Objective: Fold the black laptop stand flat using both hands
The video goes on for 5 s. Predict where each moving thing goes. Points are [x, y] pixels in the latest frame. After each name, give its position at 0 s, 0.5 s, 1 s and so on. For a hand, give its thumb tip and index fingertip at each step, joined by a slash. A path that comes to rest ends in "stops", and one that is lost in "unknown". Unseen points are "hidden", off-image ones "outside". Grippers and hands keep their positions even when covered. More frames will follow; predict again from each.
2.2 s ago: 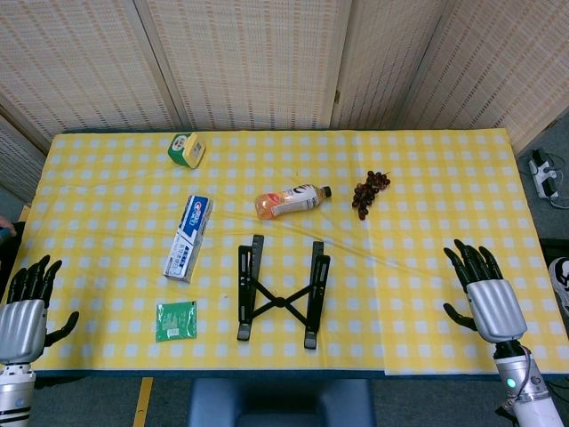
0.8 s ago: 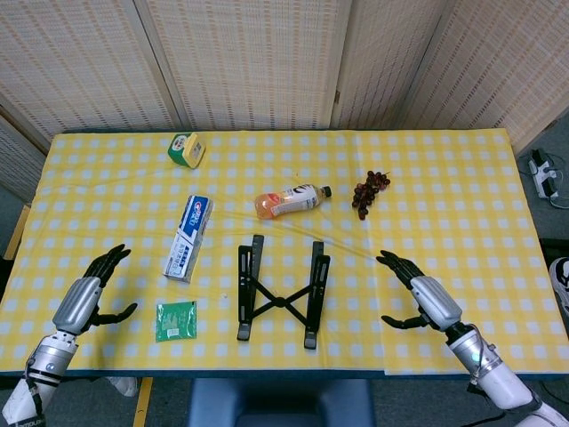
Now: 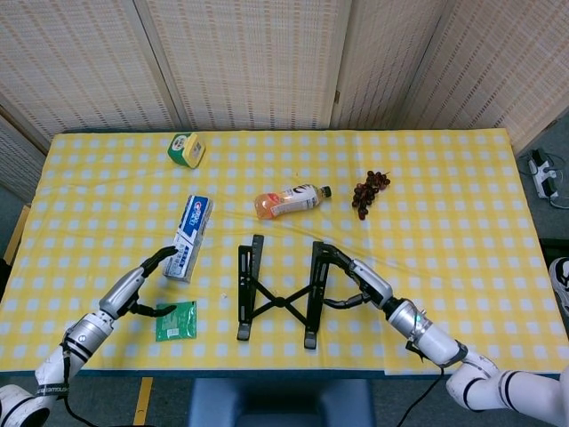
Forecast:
black folding laptop stand: [282, 294] [276, 297] [275, 302] [275, 304] [275, 305] [276, 304] [277, 303] stops
left robot hand: [176, 307]/[178, 250] [194, 321]/[200, 268] [208, 338]/[220, 292] [219, 343]/[228, 308] [230, 333]/[236, 312] [236, 326]/[241, 307] [236, 325]/[237, 312] [236, 324]/[236, 314] [236, 324]/[237, 316] [236, 323]/[246, 306] [236, 322]/[246, 304]
right robot hand: [324, 301]/[318, 256] [306, 322]/[288, 273] [309, 358]/[281, 303] [316, 374]/[284, 318] [318, 382]/[284, 323] [320, 385]/[286, 325] [321, 382]/[289, 322] [321, 377]/[290, 319] [319, 371]/[292, 315] [316, 356]/[294, 307] [316, 346]/[295, 310]

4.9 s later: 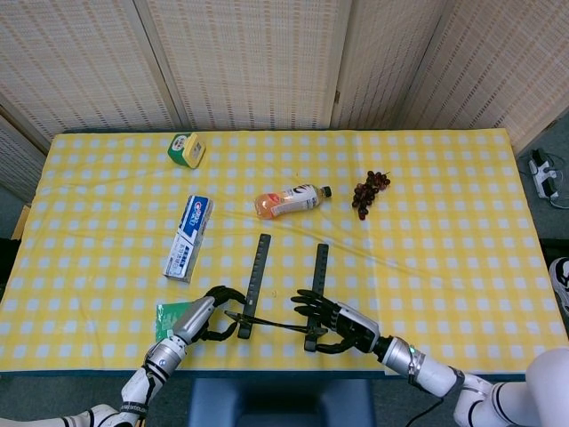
left robot hand: [236, 322]/[246, 304] [236, 322]/[245, 302] [235, 321]/[244, 301] [220, 320]/[230, 286] [208, 315]/[218, 277] [204, 308]/[215, 269] [206, 295]/[220, 257] [227, 289]/[251, 246] [240, 277]/[264, 234] [247, 269]/[272, 226] [251, 270]/[275, 227]
right robot hand: [316, 347]/[294, 309] [317, 342]/[297, 315] [317, 347]/[298, 317] [306, 351]/[294, 302] [302, 327]/[297, 272] [313, 299]/[319, 241] [336, 280]/[353, 219] [331, 304]/[324, 282] [329, 311]/[321, 296] stops

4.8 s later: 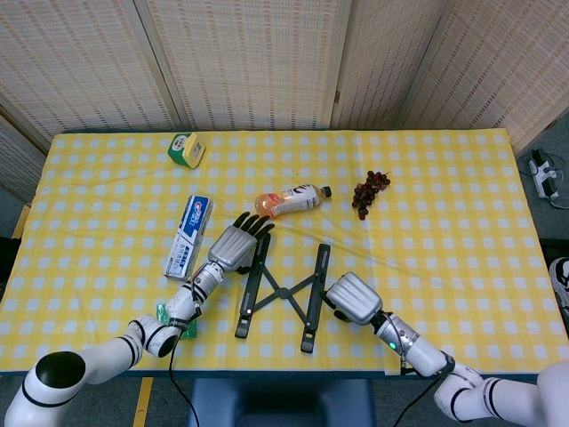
left robot hand: [250, 269]/[274, 226] [253, 272]/[277, 229] [257, 276]/[279, 232] [268, 282]/[290, 238] [272, 286]/[295, 239] [254, 270]/[271, 220] [233, 260]/[245, 208] [223, 255]/[232, 201] [206, 250]/[209, 195] [150, 257]/[146, 203] [98, 282]/[84, 227]
right robot hand: [334, 313]/[321, 296] [325, 313]/[312, 296] [317, 311]/[303, 294] [304, 310]/[291, 293] [300, 310]/[288, 294] [301, 315]/[280, 298] [282, 319]/[264, 308] [278, 318]/[262, 308] [291, 307]/[273, 291] [354, 282]/[329, 243] [427, 285]/[419, 231]

